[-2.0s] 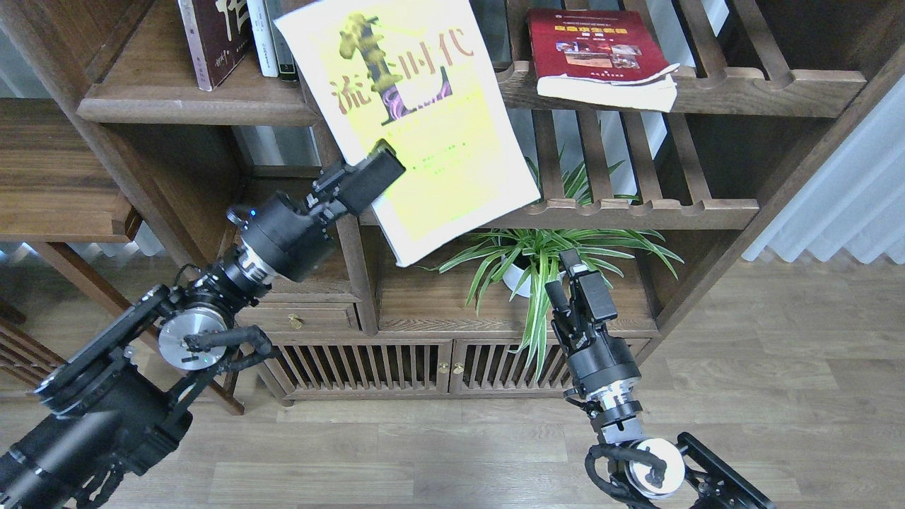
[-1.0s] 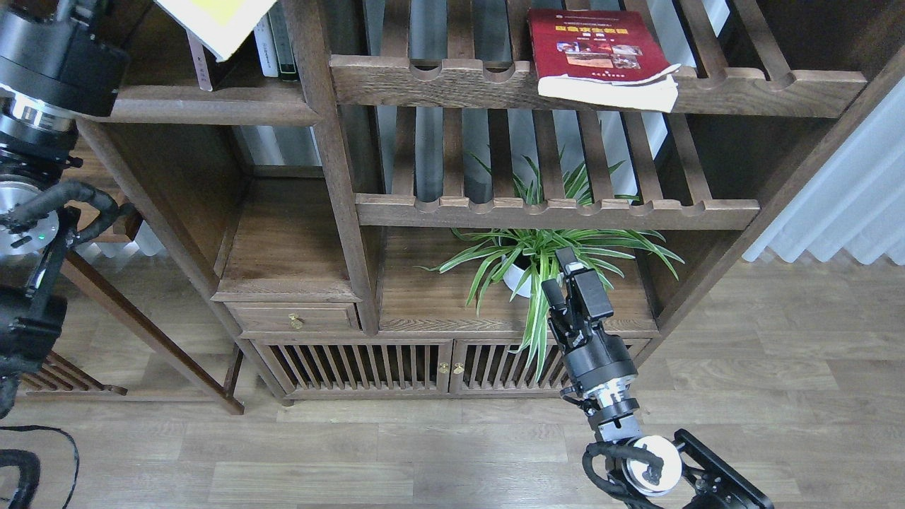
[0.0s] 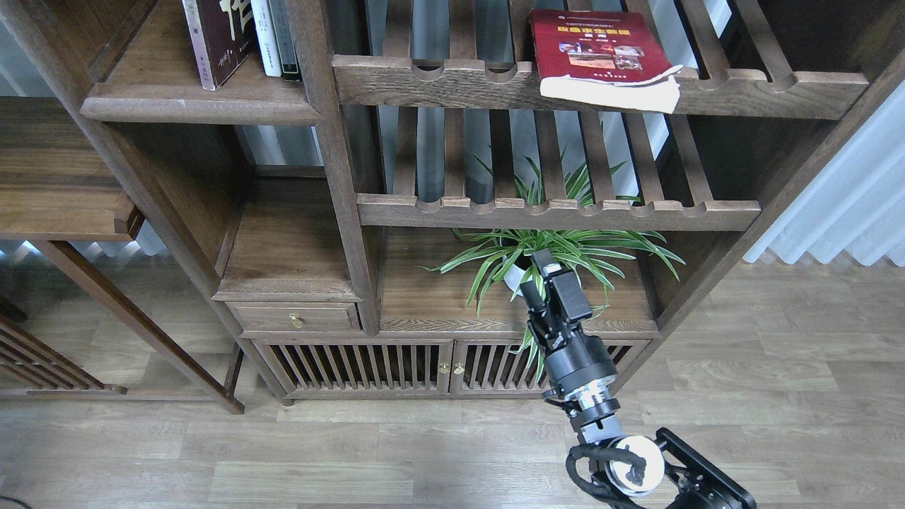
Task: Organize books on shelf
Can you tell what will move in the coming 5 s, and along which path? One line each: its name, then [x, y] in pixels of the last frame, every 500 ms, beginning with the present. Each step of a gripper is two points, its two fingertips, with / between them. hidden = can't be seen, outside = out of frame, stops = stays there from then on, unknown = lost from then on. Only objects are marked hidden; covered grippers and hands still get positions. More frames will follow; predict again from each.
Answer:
yellow-green and white book: hidden hidden hidden [17, 14] [47, 14] [83, 8] [122, 9] [146, 11] [150, 16] [156, 28] [160, 23]
robot's right gripper: [554, 263]/[498, 281] [547, 272]/[492, 291] [549, 275]/[494, 294] [553, 279]/[498, 297] [555, 291]/[500, 309] [550, 296]/[497, 314] stops

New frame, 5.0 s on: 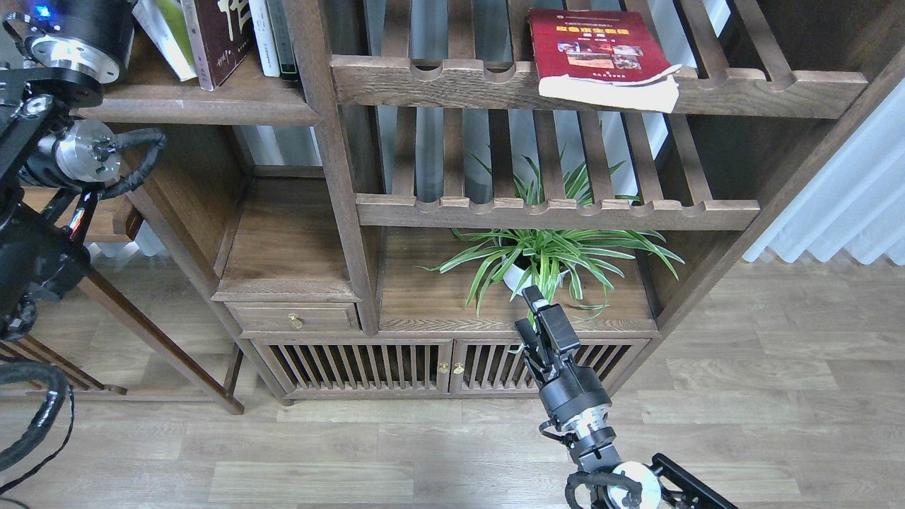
robot's left gripper: outside outside outside outside outside outside [293, 48]/[368, 104] [346, 91]/[409, 148] [348, 98]/[411, 154] stops
robot's right gripper: [551, 298]/[498, 317] [553, 299]/[500, 318] [555, 296]/[502, 314] [582, 274]/[526, 295] [635, 222]/[573, 242] [646, 153]/[579, 172] [660, 122]/[590, 141] [661, 74]/[586, 95] [656, 66]/[581, 89] [648, 63]/[574, 86] [644, 57]/[574, 80]

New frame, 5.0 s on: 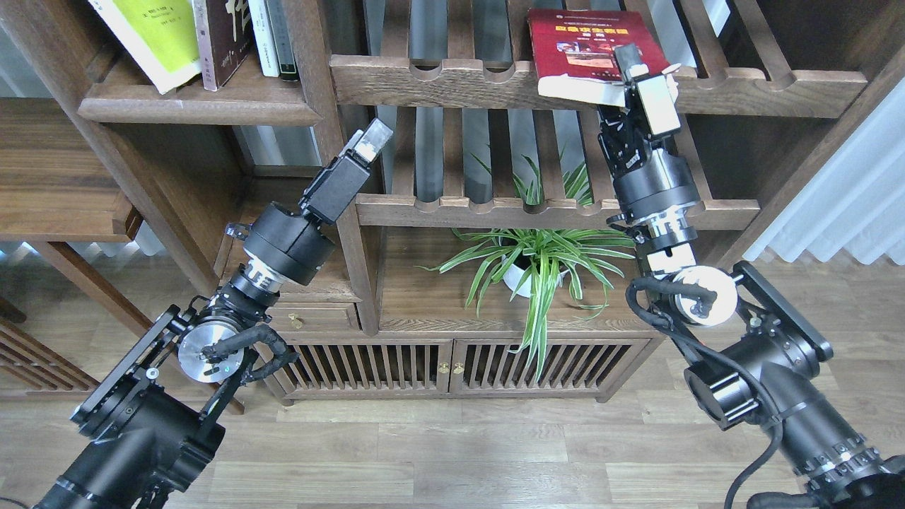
red book: [601, 57] [601, 55] [602, 42] [598, 51] [572, 100] [563, 132] [532, 171] [494, 206] [460, 234] [446, 245] [441, 252]
robot's left gripper: [352, 102]/[414, 158] [350, 102]/[412, 157] [347, 109]/[409, 163] [365, 160]/[423, 210] [367, 171]/[425, 217] [354, 166]/[414, 204] [358, 176]/[417, 214] [380, 197]/[434, 239] [392, 210]/[444, 254] [383, 220]/[430, 265] [392, 222]/[438, 269]
robot's right gripper: [644, 58]/[574, 81] [625, 57]/[585, 71] [610, 61]/[607, 62] [600, 106]/[598, 106] [576, 131]/[574, 132] [570, 171]/[568, 172] [540, 209]/[538, 210] [506, 237]/[504, 238] [475, 264]/[473, 266] [462, 273]/[461, 274] [459, 280]/[457, 282]

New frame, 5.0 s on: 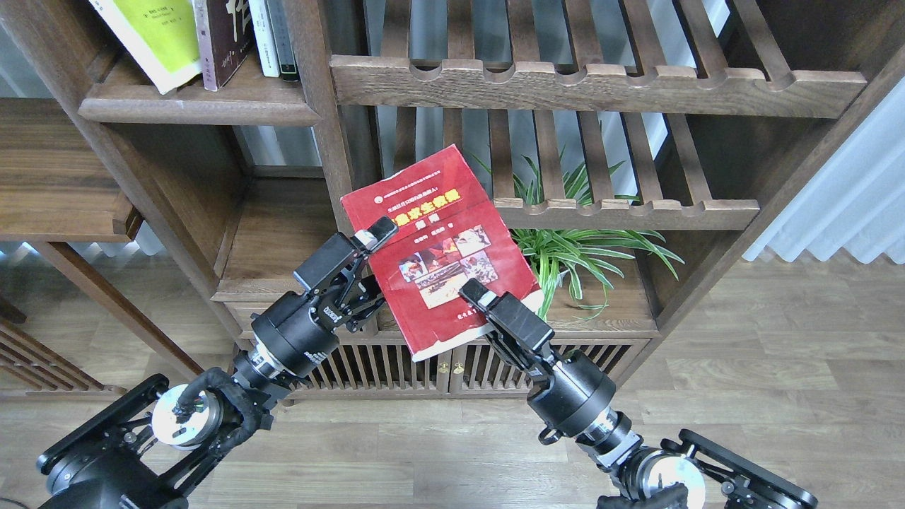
red book: [441, 252] [439, 253] [432, 253] [433, 256] [433, 260] [434, 263] [433, 267] [418, 253] [424, 219] [405, 103] [337, 4]
robot's left gripper: [392, 222]/[438, 269] [410, 233]/[442, 268] [418, 236]/[448, 269] [423, 242]/[442, 263] [437, 258]/[441, 263] [438, 263]/[442, 267] [433, 264]/[436, 268] [430, 257]/[430, 257] [435, 224]/[435, 224] [434, 91]/[434, 91] outside
robot's right gripper: [459, 280]/[457, 281] [454, 280]/[453, 281] [450, 280]/[449, 282] [449, 283]/[448, 284] [448, 283]/[447, 285] [456, 277]/[441, 291] [474, 269]/[439, 302] [540, 223]/[491, 256] [563, 226]/[514, 254] stops

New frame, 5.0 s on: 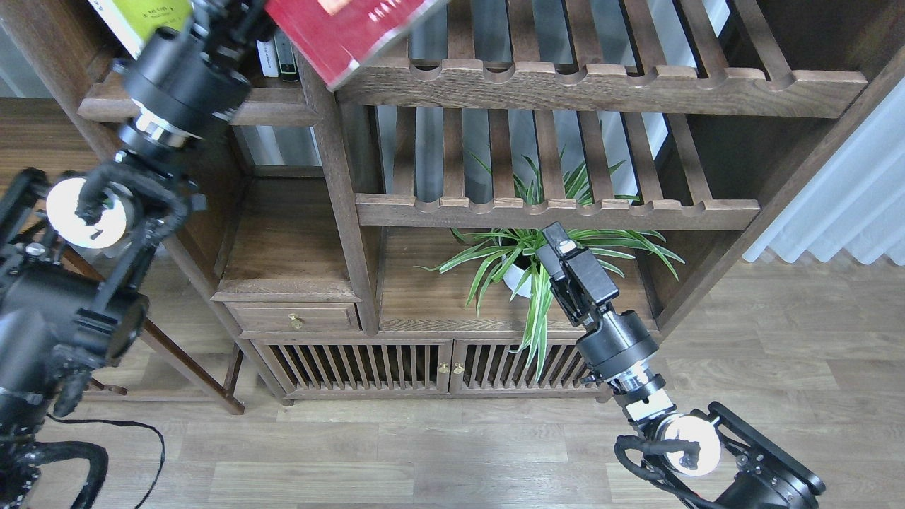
red book: [337, 4] hidden hidden hidden [93, 11] [107, 8] [104, 5] [117, 3] [139, 12] [158, 23] [169, 31]
robot's right gripper: [569, 223]/[520, 250] [567, 222]/[518, 250] [552, 220]/[503, 248] [532, 228]/[484, 258] [510, 244]/[463, 277] [514, 247]/[467, 280] [509, 250]/[463, 284] [510, 257]/[463, 290] [511, 257]/[464, 290] stops

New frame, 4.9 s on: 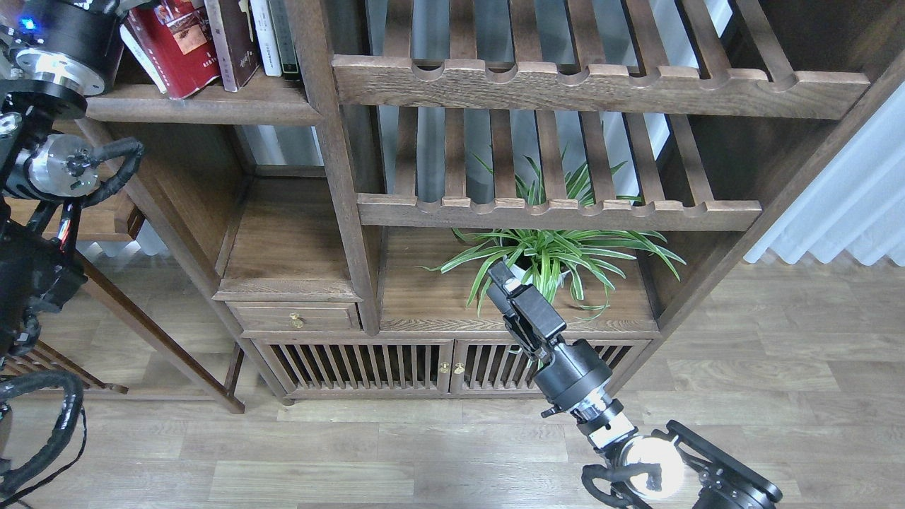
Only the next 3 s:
robot's left gripper: outside outside outside outside outside outside/[395, 36] [401, 98]/[455, 163]
robot's right gripper: [516, 260]/[469, 293] [517, 262]/[471, 294] [522, 251]/[474, 284] [542, 222]/[486, 256] [567, 183]/[506, 212] [557, 161]/[494, 189] [565, 156]/[502, 184]

